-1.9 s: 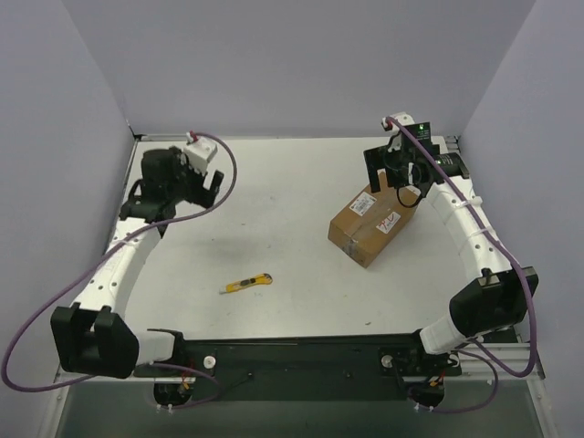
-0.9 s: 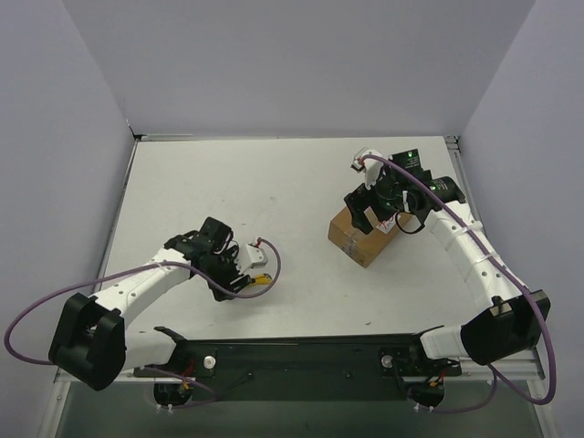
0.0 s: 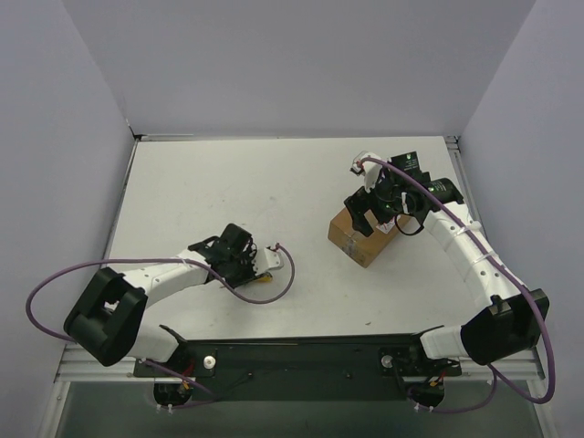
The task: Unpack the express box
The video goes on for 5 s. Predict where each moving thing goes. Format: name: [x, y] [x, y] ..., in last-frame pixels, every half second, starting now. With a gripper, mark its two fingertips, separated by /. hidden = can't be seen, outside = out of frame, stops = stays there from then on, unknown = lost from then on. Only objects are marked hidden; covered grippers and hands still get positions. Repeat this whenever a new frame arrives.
yellow utility knife: [246, 284] [280, 243] [285, 239] [287, 238] [287, 238] [287, 239] [282, 233] [278, 228] [276, 224] [277, 211] [281, 204]
robot's left gripper: [243, 276]/[245, 283] [246, 277]/[246, 277] [237, 238]/[251, 255] [211, 235]/[231, 246] [207, 238]/[227, 247] [214, 239]/[232, 248] [244, 232]/[256, 238] [264, 236]/[270, 238] [267, 233]/[268, 233] [263, 220]/[264, 221] [269, 211]/[269, 213]
robot's right gripper: [353, 227]/[374, 207] [343, 220]/[363, 201] [323, 230]/[332, 209] [302, 240]/[302, 221] [298, 241]/[296, 228] [295, 240]/[294, 236] [293, 233]/[292, 227] [284, 228]/[283, 222] [288, 229]/[287, 209] [314, 193]/[319, 182] [299, 203]/[300, 196]

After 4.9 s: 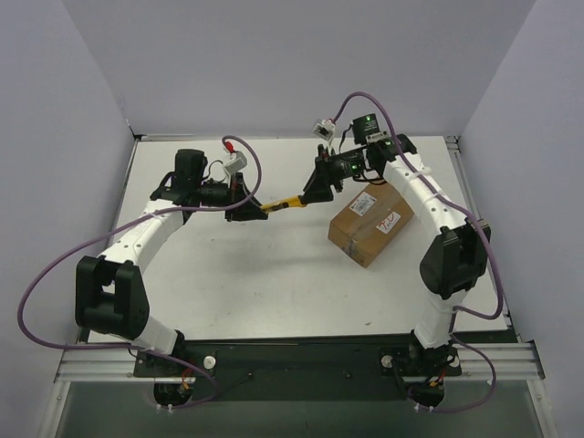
yellow utility knife: [281, 205] [280, 196] [286, 197] [291, 203] [295, 195] [297, 185] [296, 182] [295, 181] [297, 181] [297, 182] [334, 161]
robot's left gripper: [268, 214]/[269, 215] [269, 207]/[270, 208] [270, 207]/[271, 213] [281, 208]/[281, 212] [286, 204]/[286, 204] [292, 192]/[292, 192] [292, 190]/[292, 190] [293, 189]/[293, 190] [296, 193]/[295, 194] [296, 193]/[296, 195] [294, 177]/[296, 181]
robot's right gripper: [300, 202]/[302, 193] [296, 202]/[296, 201] [303, 201]/[303, 199] [306, 206]/[306, 204] [311, 204]/[316, 183] [303, 191]/[307, 178] [293, 190]/[296, 182] [293, 186]/[294, 185] [295, 187]/[296, 185] [294, 188]/[295, 185] [310, 172]/[312, 170]

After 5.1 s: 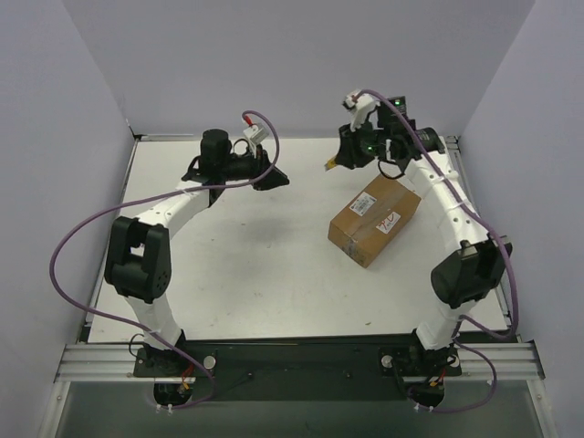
yellow utility knife: [345, 155] hidden hidden hidden hidden [329, 180] [344, 160] [333, 168] [325, 176] [301, 184] [285, 182]
taped brown cardboard box: [374, 219] [374, 219] [374, 219] [360, 218] [336, 218] [309, 225] [303, 227] [304, 231] [304, 236] stops
robot's left gripper: [288, 177]/[291, 180] [311, 196]/[311, 196] [322, 201]/[322, 202] [332, 216]/[332, 218] [299, 239]/[299, 241] [252, 202]/[264, 211] [258, 182]/[271, 188] [260, 204]/[270, 207] [252, 211]/[264, 213] [256, 209]/[267, 210] [257, 211]/[268, 212]
robot's right gripper: [336, 161]/[338, 159] [441, 162]/[444, 162] [441, 192]/[445, 191] [412, 200]/[415, 199] [366, 194]/[369, 192] [322, 196]/[325, 194] [339, 163]/[342, 161] [324, 175]/[327, 173] [318, 182]/[320, 180] [294, 191]/[296, 188] [279, 188]/[281, 185]

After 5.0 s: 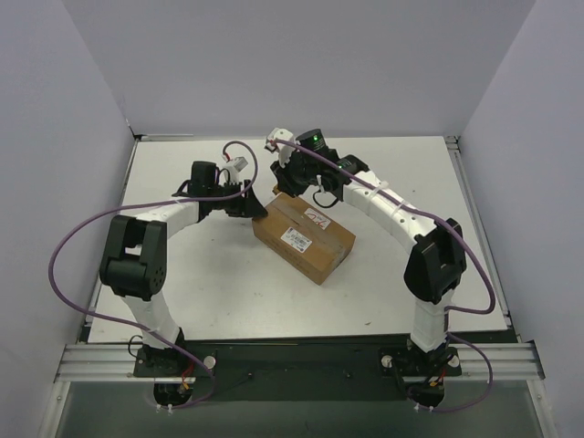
yellow utility knife: [285, 182] [283, 182] [281, 182] [281, 185] [281, 186] [282, 188] [282, 189] [284, 191] [287, 194] [295, 197] [301, 193]
taped brown cardboard box: [304, 236] [304, 236] [304, 236] [304, 236] [304, 236] [304, 236] [304, 236] [305, 237] [307, 244] [312, 251] [313, 250]
robot's left gripper: [257, 212]/[268, 212] [257, 213]/[268, 213] [257, 212]/[268, 213] [258, 213]/[268, 213] [258, 213]/[268, 213] [258, 213]/[268, 213] [259, 213]/[268, 213] [261, 214]/[268, 214] [269, 211]/[269, 211] [251, 213]/[258, 214] [292, 226]/[292, 226]
robot's right gripper: [279, 187]/[281, 185] [276, 188]/[279, 186] [273, 190]/[276, 188] [272, 192]/[275, 190] [273, 195]/[275, 193] [274, 198]/[276, 196] [275, 200]/[277, 197] [276, 201]/[278, 199] [281, 204]/[283, 202] [290, 205]/[292, 202] [297, 201]/[299, 199]

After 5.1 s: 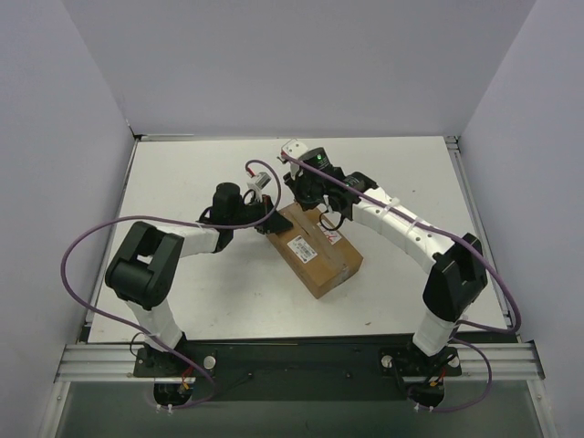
yellow utility knife: [303, 192] [298, 194] [297, 196] [297, 196] [297, 197] [298, 200] [300, 203] [303, 206] [313, 217] [321, 224] [330, 232]
robot's right gripper: [297, 199]/[300, 197] [292, 197]/[295, 195] [292, 201]/[294, 200] [290, 203]/[292, 201] [290, 205]/[293, 203] [290, 207]/[293, 205] [294, 210]/[297, 208] [298, 215]/[300, 213] [311, 228]/[314, 226] [319, 234]/[322, 232] [324, 242]/[327, 240]

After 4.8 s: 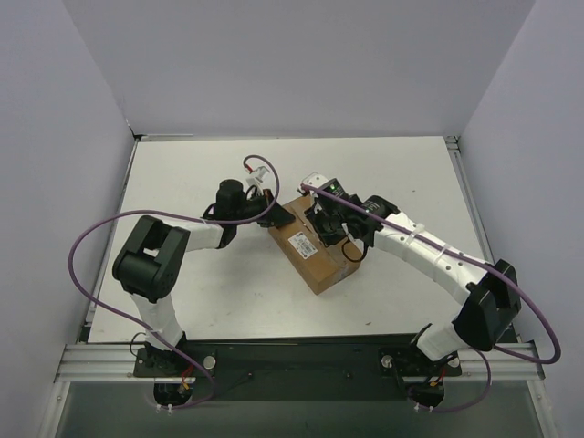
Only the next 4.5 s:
yellow utility knife: [326, 228] [336, 238] [342, 247] [361, 252] [374, 250] [378, 235] [382, 220] [383, 212] hidden hidden
taped brown cardboard box: [315, 244] [315, 243] [315, 243] [311, 238] [309, 235] [307, 234] [305, 233] [304, 227] [305, 214] [306, 200]
robot's left gripper: [294, 217]/[294, 217] [294, 214]/[294, 214] [294, 214]/[294, 214] [290, 208]/[290, 208] [284, 184]/[295, 189] [279, 187]/[290, 195] [277, 199]/[278, 199] [268, 197]/[268, 197] [262, 221]/[262, 221] [282, 237]/[283, 237]
robot's right gripper: [321, 239]/[324, 237] [331, 250]/[334, 248] [336, 259]/[339, 256] [351, 277]/[354, 275] [372, 256]/[375, 254] [384, 230]/[387, 229] [385, 224]/[388, 223] [379, 216]/[382, 215] [361, 215]/[365, 214] [329, 187]/[332, 186]

